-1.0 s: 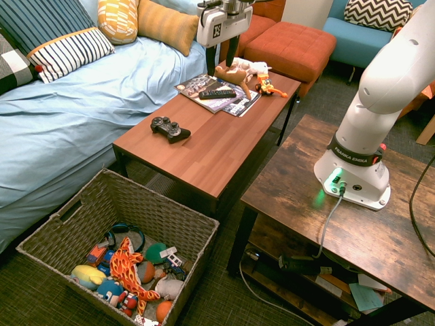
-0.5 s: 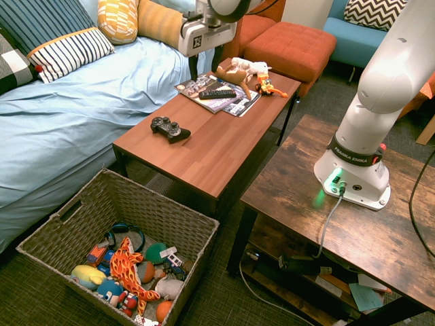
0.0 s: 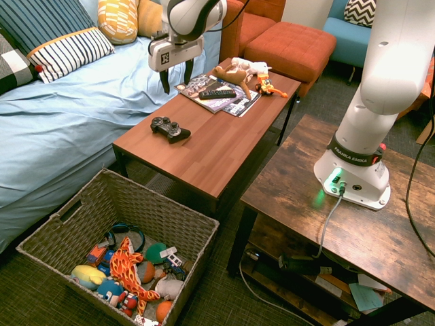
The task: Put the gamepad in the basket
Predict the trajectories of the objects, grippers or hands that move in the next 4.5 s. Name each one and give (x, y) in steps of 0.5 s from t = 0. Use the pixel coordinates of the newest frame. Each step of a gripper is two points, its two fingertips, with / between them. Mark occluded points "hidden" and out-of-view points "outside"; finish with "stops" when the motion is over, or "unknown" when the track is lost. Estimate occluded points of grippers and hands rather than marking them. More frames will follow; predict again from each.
black gamepad: (170, 130) (170, 130) (170, 130) (170, 130) (170, 130) (170, 128) (162, 121) (137, 131) (127, 170) (128, 190)
gripper: (183, 84)/(165, 93) (175, 104)/(159, 114) (172, 115)/(157, 125) (173, 120)/(158, 130) (176, 122)/(161, 132) (174, 124)/(163, 131) (166, 116)/(158, 122) (136, 124)/(128, 132) (129, 166)/(121, 176) (128, 195)/(121, 207)

